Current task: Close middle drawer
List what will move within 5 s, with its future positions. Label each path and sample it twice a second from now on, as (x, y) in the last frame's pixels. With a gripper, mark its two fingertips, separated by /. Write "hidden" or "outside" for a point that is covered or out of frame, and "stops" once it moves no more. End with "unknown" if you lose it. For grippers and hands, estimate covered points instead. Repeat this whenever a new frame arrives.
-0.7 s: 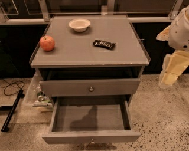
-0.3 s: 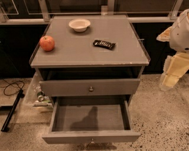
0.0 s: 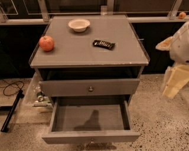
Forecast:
robot gripper: (156, 48)/(165, 98) (150, 73)/(157, 116) (143, 100)/(147, 122) (138, 118)/(139, 123) (137, 118)/(138, 122) (136, 121)/(137, 125) (131, 130)/(131, 132) (125, 136)/(126, 139) (121, 140)/(122, 143) (119, 141)/(119, 144) (116, 139)/(116, 141)

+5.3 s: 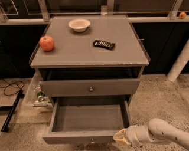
gray middle drawer: (91, 119) (91, 118) (91, 118) (91, 118) (91, 118) (91, 113) (91, 109) (91, 106) (91, 100) stops
robot gripper: (113, 137)/(114, 139) (114, 137)/(114, 140) (114, 138)/(115, 140) (114, 137)/(114, 142) (115, 136)/(113, 148) (118, 128)/(115, 150) (116, 122)/(112, 144) (112, 116)/(110, 125) (111, 106)/(111, 108) (112, 104)/(112, 106) (114, 108)/(114, 111)

